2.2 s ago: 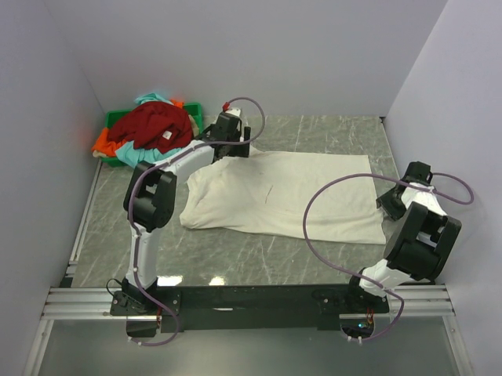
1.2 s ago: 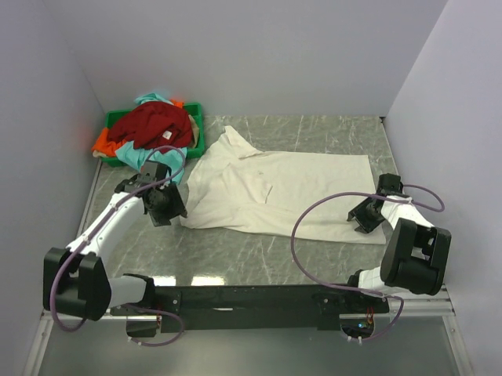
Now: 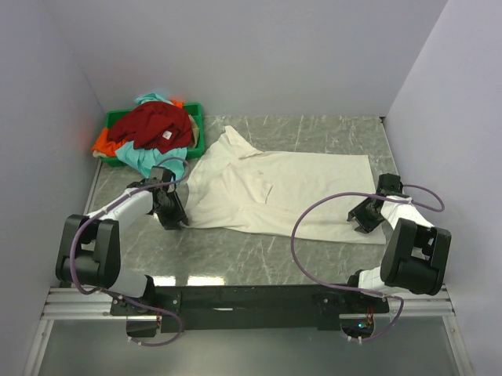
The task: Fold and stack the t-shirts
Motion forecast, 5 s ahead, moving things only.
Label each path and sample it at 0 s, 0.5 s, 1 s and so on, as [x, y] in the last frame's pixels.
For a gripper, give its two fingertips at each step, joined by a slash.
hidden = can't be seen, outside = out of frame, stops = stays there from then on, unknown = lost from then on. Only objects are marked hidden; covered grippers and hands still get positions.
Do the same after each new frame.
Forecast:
cream t-shirt: [280, 193] [280, 193] [278, 196] [276, 200] [276, 205] [276, 205] [278, 209] [279, 215] [278, 223] stops
robot's left gripper: [181, 228]/[188, 224] [184, 223]/[184, 223] [178, 224]/[178, 224] [177, 246]/[177, 246] [166, 222]/[185, 212] [202, 203]/[223, 196] [202, 212]/[222, 205] [204, 217]/[224, 212] [200, 232]/[222, 226] [203, 172]/[224, 164] [199, 167]/[218, 158]
robot's right gripper: [349, 220]/[356, 228] [350, 221]/[356, 229] [350, 221]/[357, 229] [353, 224]/[359, 232] [359, 214]/[366, 222] [343, 207]/[351, 213] [342, 215]/[350, 222] [347, 229]/[356, 237] [351, 232]/[360, 239] [369, 176]/[377, 183] [364, 166]/[370, 171]

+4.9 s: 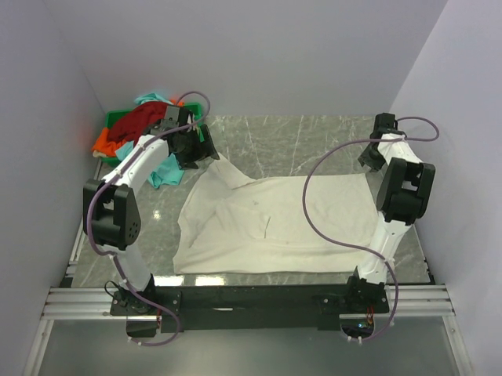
robot's left gripper: [199, 167]/[219, 158] [200, 170]/[219, 161] [202, 169]/[221, 161] [202, 167]/[222, 159] [206, 160]/[224, 152] [212, 157]/[224, 152] [212, 157]/[222, 155] [215, 157]/[223, 155] [216, 156]/[220, 155] [219, 153]/[219, 153] [222, 134]/[222, 134]
robot's right gripper: [364, 166]/[371, 171] [364, 171]/[369, 174] [364, 172]/[368, 175] [365, 174]/[367, 175] [366, 175]/[366, 175] [369, 177]/[369, 177] [369, 176]/[369, 176] [370, 177]/[370, 177] [372, 177]/[372, 177] [371, 177]/[371, 177] [373, 169]/[373, 169]

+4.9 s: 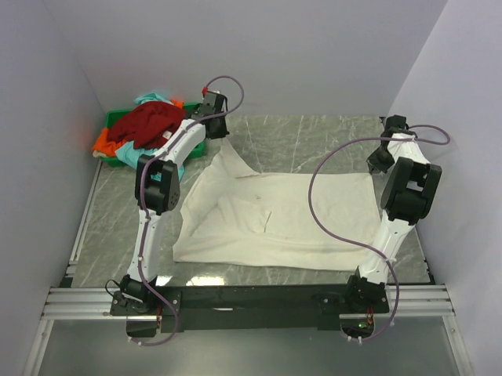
cream t-shirt: [279, 217] [279, 208] [279, 201] [279, 204] [280, 212] stops
robot's left gripper: [222, 136]/[222, 136] [221, 127]/[221, 127] [216, 134]/[216, 134] [209, 149]/[209, 149] [199, 171]/[199, 171] [196, 184]/[196, 184] [195, 196]/[195, 196] [200, 184]/[200, 184] stops
robot's right gripper: [372, 173]/[372, 173] [373, 157]/[373, 157] [371, 163]/[371, 163] [375, 170]/[375, 170] [376, 191]/[376, 191] [380, 204]/[380, 204] [376, 211]/[384, 219] [329, 182]/[339, 187] [229, 192]/[237, 192] [223, 213]/[230, 211] [227, 215]/[234, 212]

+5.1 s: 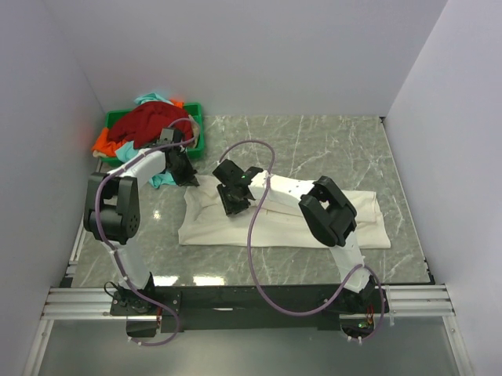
robot's left gripper: [198, 184]/[198, 184] [197, 186]/[197, 186] [203, 206]/[203, 206] [211, 225]/[211, 225] [205, 234]/[215, 231] [180, 196]/[195, 186] [185, 185]/[198, 177] [191, 184]/[199, 179] [197, 182]/[199, 181] stops
robot's right gripper: [228, 215]/[234, 213] [232, 213]/[232, 213] [243, 213]/[243, 213] [255, 225]/[255, 225] [258, 231]/[259, 231] [263, 213]/[273, 210] [318, 178]/[330, 181] [350, 182]/[361, 187] [368, 187]/[378, 193] [370, 191]/[377, 196] [375, 192]/[375, 192]

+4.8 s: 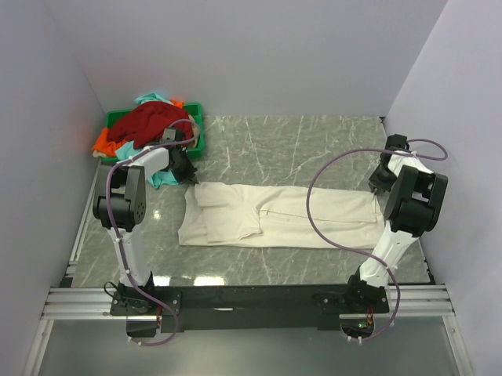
cream t-shirt: [282, 216] [282, 216] [282, 216] [282, 215] [282, 215] [282, 215] [286, 212] [293, 206] [295, 204] stops
robot's left gripper: [198, 183]/[198, 183] [194, 182]/[194, 182] [192, 181]/[192, 181] [182, 176]/[198, 166] [210, 180]/[228, 171] [217, 198]/[234, 190] [223, 190]/[240, 183] [240, 165]/[257, 158] [246, 156]/[262, 147] [240, 177]/[256, 167] [244, 177]/[259, 166]
robot's right gripper: [374, 192]/[375, 193] [376, 193]/[376, 193] [379, 195]/[379, 195] [380, 178]/[390, 185] [321, 177]/[331, 180] [309, 198]/[319, 202] [311, 202]/[320, 205] [318, 208]/[328, 212] [320, 202]/[331, 206] [317, 208]/[327, 211] [315, 211]/[325, 214]

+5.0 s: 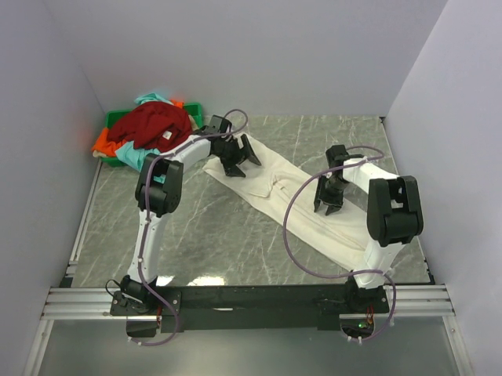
cream t-shirt: [295, 201] [288, 204] [281, 207] [278, 208] [277, 207] [266, 199] [263, 195] stops
robot's left gripper: [245, 176]/[260, 165] [247, 157]/[258, 145] [247, 149]/[257, 139] [242, 148]/[254, 138] [249, 160]/[262, 150] [246, 149]/[257, 138] [238, 150]/[252, 141] [224, 184]/[243, 180] [210, 244]/[229, 241] [219, 261]/[237, 260] [229, 270]/[240, 270]
robot's right gripper: [315, 211]/[325, 214] [293, 217]/[302, 220] [275, 217]/[285, 219] [282, 218]/[292, 219] [282, 225]/[292, 226] [268, 216]/[278, 218] [268, 212]/[278, 214] [283, 258]/[294, 258] [287, 265]/[298, 265] [293, 265]/[296, 265] [295, 269]/[300, 269]

